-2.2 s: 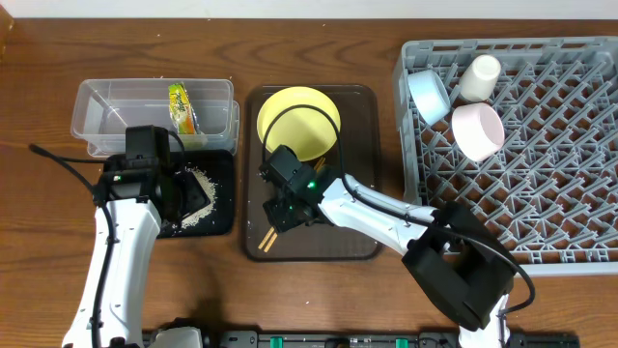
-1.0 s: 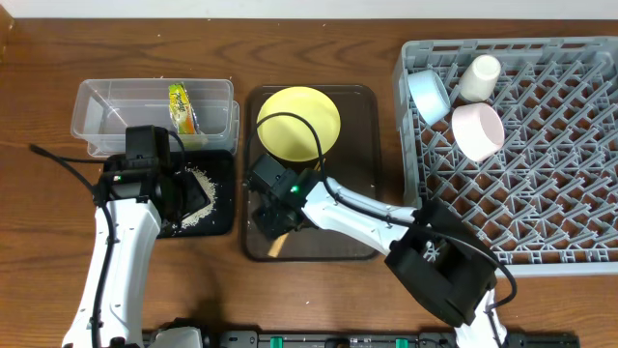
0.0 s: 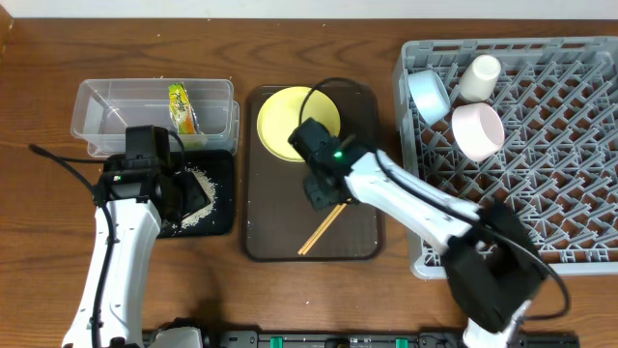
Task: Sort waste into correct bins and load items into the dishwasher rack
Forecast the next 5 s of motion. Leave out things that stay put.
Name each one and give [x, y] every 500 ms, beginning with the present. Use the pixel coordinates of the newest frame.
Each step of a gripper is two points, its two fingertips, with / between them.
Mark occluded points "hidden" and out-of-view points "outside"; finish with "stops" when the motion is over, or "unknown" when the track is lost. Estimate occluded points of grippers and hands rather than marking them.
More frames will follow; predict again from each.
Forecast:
wooden chopstick: [337, 211] [337, 211] [335, 210] [334, 207] [333, 204] [333, 202] [332, 201] [327, 198] stops
wooden chopstick: [333, 211] [333, 211] [331, 209] [329, 208] [327, 207] [326, 206] [325, 205] [321, 202] stops
robot's right gripper: [319, 195]/[339, 189] [329, 216]/[349, 214] [331, 220]/[349, 219] [331, 213]/[348, 213] [338, 203]/[354, 204] [331, 206]/[349, 208] [332, 206]/[351, 207] [326, 203]/[346, 205] [331, 195]/[350, 197] [329, 187]/[349, 188] [318, 193]/[338, 193]

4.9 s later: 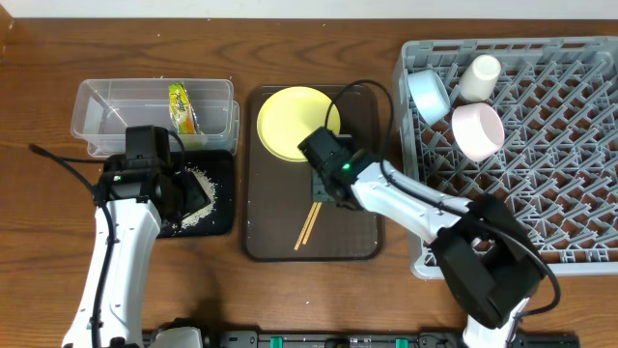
wooden chopstick: [324, 193] [334, 198] [335, 197] [335, 197] [335, 197] [337, 198] [343, 201] [349, 203] [384, 168] [424, 179] [425, 192]
wooden chopstick: [317, 199] [322, 204] [327, 206] [327, 206] [327, 206] [326, 206] [324, 205] stops
robot's right gripper: [321, 187]/[341, 187] [323, 196]/[342, 195] [332, 189]/[353, 189] [337, 196]/[357, 195] [333, 194]/[354, 194] [335, 198]/[355, 198] [339, 203]/[357, 202] [351, 202]/[351, 202] [384, 166]/[384, 166] [430, 177]/[431, 177] [421, 183]/[435, 183]

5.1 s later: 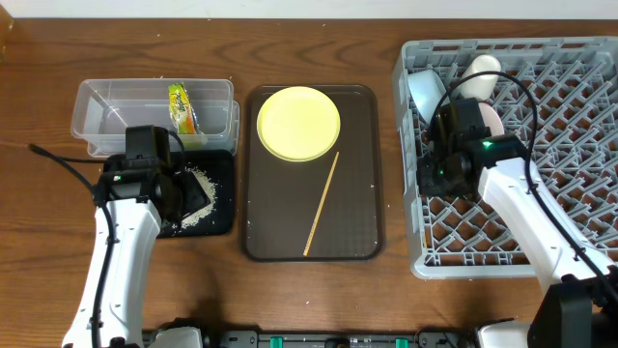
yellow plate: [298, 124] [298, 124] [294, 123] [290, 122] [288, 122] [288, 122] [288, 122] [288, 122] [288, 122] [298, 129] [311, 137]
wooden chopstick: [322, 204] [322, 204] [331, 201] [341, 198] [360, 171] [415, 158] [426, 180] [429, 189] stops
robot's right gripper: [420, 183]/[437, 183] [364, 146]/[382, 143] [314, 202]/[331, 199] [329, 209]/[329, 209] [361, 176]/[361, 176] [418, 167]/[418, 167] [422, 185]/[425, 185] [412, 157]/[434, 156] [337, 95]/[357, 91] [322, 131]/[340, 128] [327, 140]/[327, 140]

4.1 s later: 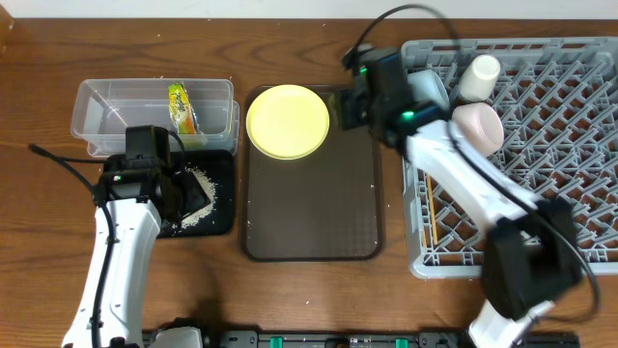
yellow plate: [288, 122] [301, 130] [313, 139] [326, 148] [396, 138] [451, 151] [448, 158] [441, 157] stops
robot's left gripper: [170, 214]/[199, 197] [170, 214]/[199, 197] [170, 214]/[199, 197] [171, 214]/[199, 198] [170, 214]/[199, 197] [170, 214]/[199, 197] [170, 214]/[199, 197] [170, 214]/[199, 197] [172, 212]/[201, 197] [207, 182]/[238, 176] [203, 208]/[235, 203]
robot's right gripper: [329, 104]/[348, 100] [319, 131]/[336, 128] [329, 142]/[329, 142] [365, 128]/[365, 128] [457, 108]/[457, 108] [497, 121]/[497, 121] [481, 129]/[481, 129] [447, 130]/[459, 126] [436, 118]/[458, 117] [467, 129]/[516, 138] [470, 157]/[523, 165]

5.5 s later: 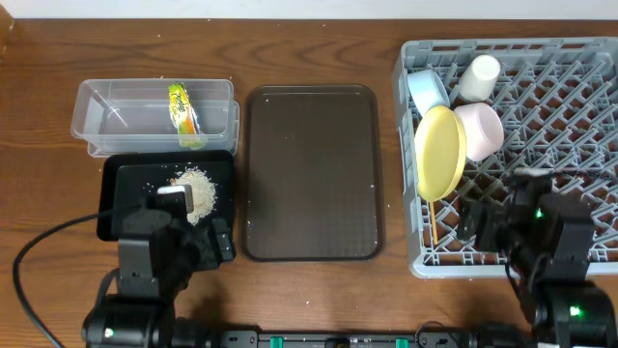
robot's left gripper: [183, 223]/[231, 218] [182, 222]/[231, 218] [182, 222]/[231, 218] [182, 223]/[231, 218] [182, 223]/[231, 218] [182, 223]/[231, 218] [182, 223]/[231, 218] [182, 223]/[231, 218] [175, 224]/[226, 219] [167, 200]/[217, 195] [172, 194]/[222, 193]
robot's right gripper: [459, 200]/[513, 205] [455, 226]/[507, 233] [456, 226]/[508, 233] [458, 200]/[515, 197] [453, 198]/[507, 195] stops

